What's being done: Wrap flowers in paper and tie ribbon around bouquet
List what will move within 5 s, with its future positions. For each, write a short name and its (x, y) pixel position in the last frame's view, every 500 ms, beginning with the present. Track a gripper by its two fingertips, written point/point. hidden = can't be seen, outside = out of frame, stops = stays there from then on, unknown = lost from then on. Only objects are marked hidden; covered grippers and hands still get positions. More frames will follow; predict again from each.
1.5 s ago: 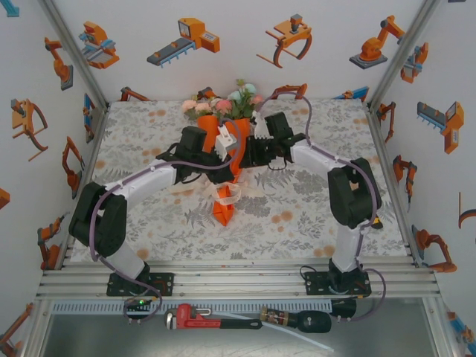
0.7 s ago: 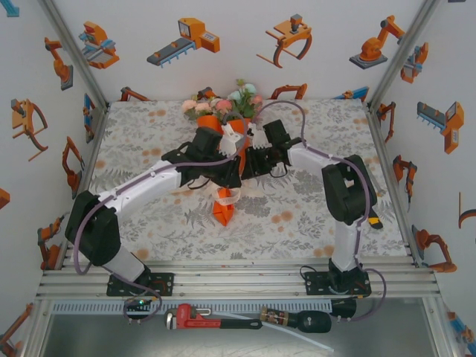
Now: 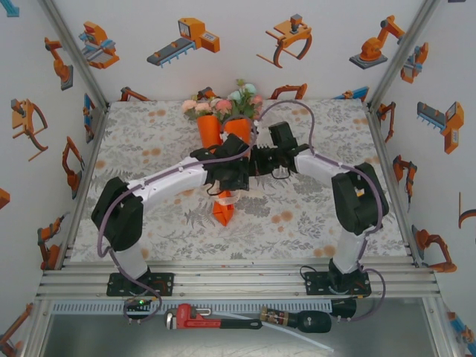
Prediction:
robot's left gripper: (235, 176)/(246, 175) (233, 180)/(240, 179) (235, 175)/(235, 175) (233, 161)/(233, 161) (238, 162)/(238, 162) (238, 165)/(238, 165) (238, 166)/(238, 166) (232, 168)/(232, 168) (233, 163)/(233, 163) (233, 161)/(233, 161) (222, 161)/(227, 157)
robot's right gripper: (244, 164)/(244, 164) (243, 161)/(243, 161) (245, 165)/(245, 165) (243, 173)/(243, 173) (236, 171)/(240, 172) (257, 162)/(261, 163) (253, 167)/(255, 168) (244, 169)/(247, 170) (241, 168)/(244, 168) stops

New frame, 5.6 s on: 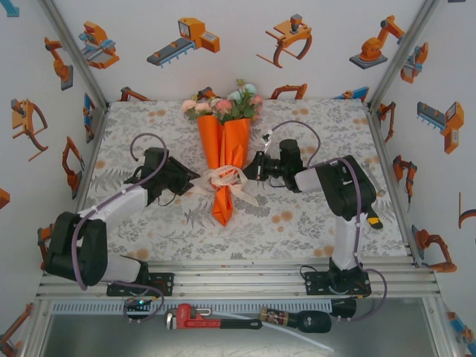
orange-wrapped flower bouquet: (224, 143) (224, 143) (223, 143) (221, 143) (221, 143) (221, 145) (222, 146) (213, 147) (214, 147) (220, 147) (220, 147)
cream ribbon: (223, 182) (225, 182) (221, 182) (217, 181) (216, 186) (220, 189) (223, 192) (211, 194) (213, 193) (220, 194) (219, 196)
robot's left gripper: (183, 177)/(188, 168) (192, 179)/(195, 170) (196, 178)/(197, 172) (173, 177)/(173, 177) (168, 182)/(168, 182) (169, 185)/(169, 185) (169, 187)/(169, 187) (156, 191)/(156, 191) (175, 188)/(180, 183) (168, 173)/(179, 164) (108, 187)/(135, 175)
robot's right gripper: (241, 165)/(241, 165) (242, 166)/(242, 166) (241, 165)/(241, 165) (248, 164)/(248, 164) (260, 172)/(260, 172) (273, 177)/(273, 177) (287, 179)/(287, 179) (321, 180)/(321, 180) (277, 173)/(285, 176) (294, 157)/(312, 161) (325, 167)/(350, 173)

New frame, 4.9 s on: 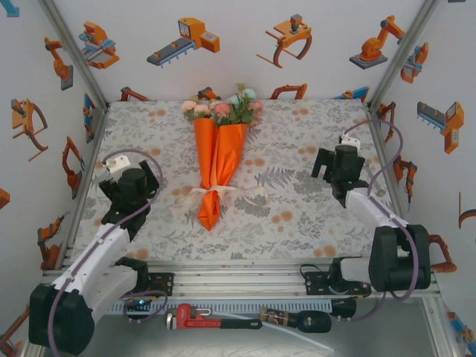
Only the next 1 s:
robot's left gripper: (112, 180)/(138, 167) (121, 181)/(145, 173) (126, 172)/(151, 166)
robot's right gripper: (323, 159)/(348, 166) (324, 172)/(349, 177) (323, 167)/(348, 171)

